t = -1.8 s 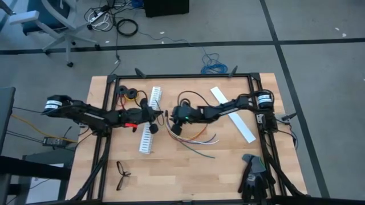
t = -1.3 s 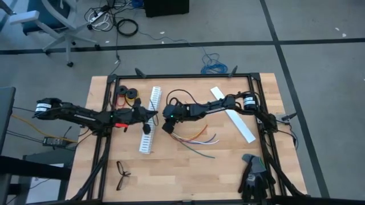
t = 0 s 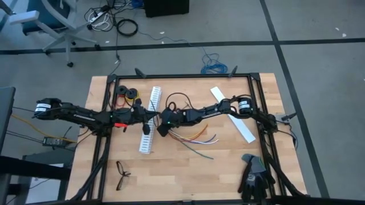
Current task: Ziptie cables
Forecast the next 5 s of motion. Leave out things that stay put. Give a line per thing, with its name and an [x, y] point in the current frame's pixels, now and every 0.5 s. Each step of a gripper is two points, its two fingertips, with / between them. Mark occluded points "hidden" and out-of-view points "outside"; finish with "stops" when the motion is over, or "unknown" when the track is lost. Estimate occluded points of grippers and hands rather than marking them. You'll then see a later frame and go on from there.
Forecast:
bundle of colored cables: [186, 136] [185, 136] [195, 137] [198, 138] [199, 138] [199, 138] [199, 138] [199, 137] [202, 138] [210, 141] [216, 145]
black zip tie: [155, 116] [156, 117] [155, 119] [166, 121] [173, 116] [173, 117] [173, 119] [171, 121] [170, 122] [172, 123] [178, 122]
looped black zip tie: [182, 109] [182, 110] [183, 111] [184, 112] [184, 112] [183, 111] [181, 110] [178, 109] [173, 107] stops
robot's left gripper: [159, 113]/[159, 114] [159, 115]/[159, 115] [159, 116]/[159, 116] [169, 119]/[169, 119] [177, 112]/[177, 112] [177, 113]/[177, 113] [177, 118]/[177, 118] [177, 119]/[177, 119] [176, 119]/[176, 119] [175, 121]/[175, 121] [177, 118]/[177, 118]
robot's right gripper: [165, 126]/[167, 124] [166, 124]/[166, 124] [179, 120]/[179, 120] [192, 121]/[192, 121] [197, 119]/[197, 119] [190, 121]/[193, 118] [184, 124]/[187, 122] [182, 123]/[186, 121] [187, 120]/[187, 120] [196, 120]/[196, 120] [195, 125]/[195, 125]

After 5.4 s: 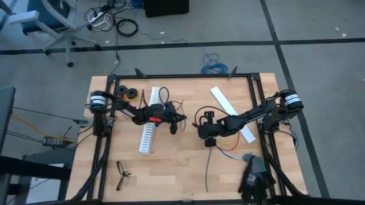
black zip tie: [183, 121] [188, 122] [190, 124] [191, 126] [192, 128] [194, 129] stops
robot's left gripper: [187, 118]/[187, 118] [195, 120]/[195, 120] [196, 122]/[196, 122] [195, 122]/[195, 122] [195, 129]/[195, 129] [199, 131]/[199, 131] [200, 131]/[200, 131] [200, 134]/[200, 134] [200, 131]/[200, 132] stops
robot's right gripper: [201, 127]/[201, 127] [194, 131]/[194, 131] [190, 131]/[190, 129] [200, 133]/[199, 129] [200, 131]/[200, 127] [206, 125]/[206, 120] [211, 127]/[212, 123] [210, 126]/[211, 123] [203, 127]/[204, 124] [197, 128]/[197, 125] [197, 126]/[197, 125]

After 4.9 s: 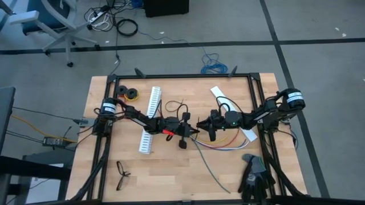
black zip tie: [196, 131] [195, 132] [192, 133] [190, 136] [189, 135] [188, 134] [189, 132] stops
robot's left gripper: [200, 131]/[200, 132] [199, 130]/[199, 131] [193, 126]/[193, 130] [191, 130]/[191, 134] [190, 137]/[190, 141] [193, 138]/[193, 141] [192, 133]/[193, 136] stops
robot's right gripper: [197, 126]/[197, 125] [197, 126]/[197, 126] [197, 127]/[197, 127] [195, 133]/[195, 133] [194, 134]/[194, 134] [193, 134]/[193, 134] [193, 132]/[193, 132] [193, 133]/[193, 133] [193, 132]/[193, 132] [192, 131]/[192, 131] [191, 128]/[191, 128]

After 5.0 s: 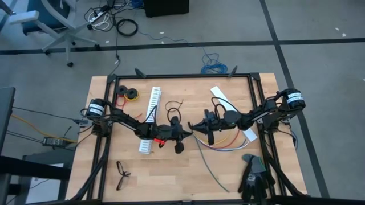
robot's right gripper: [191, 128]/[191, 128] [192, 128]/[192, 128] [193, 128]/[193, 128] [192, 128]/[192, 128] [193, 128]/[193, 128] [192, 128]/[192, 128] [192, 128]/[192, 128] [192, 129]/[192, 129] [192, 127]/[192, 127] [192, 119]/[192, 119] [195, 128]/[195, 128]

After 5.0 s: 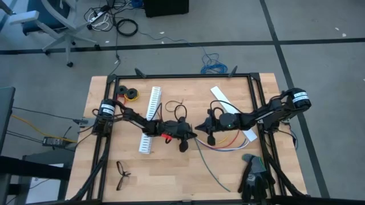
black zip tie: [191, 130] [191, 129] [191, 129] [191, 128] [191, 128] [191, 127] [192, 126] [194, 122] [197, 121] [199, 124] [198, 125]
robot's right gripper: [195, 128]/[195, 128] [192, 128]/[192, 124] [191, 130]/[191, 127] [192, 133]/[192, 130] [190, 130]/[190, 128] [189, 128]/[189, 128] [192, 119]/[192, 119] [196, 111]/[196, 111] [200, 109]/[200, 109] [200, 117]/[201, 116] [202, 127]/[204, 123]

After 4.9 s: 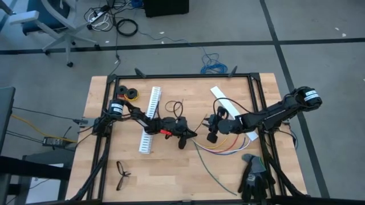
robot's right gripper: [203, 124]/[204, 120] [198, 138]/[198, 134] [192, 141]/[193, 138] [193, 141]/[193, 140] [191, 139]/[191, 139] [185, 139]/[186, 137] [190, 141]/[191, 134] [198, 135]/[199, 130] [200, 129]/[201, 125] [189, 131]/[190, 128] [190, 130]/[190, 130]

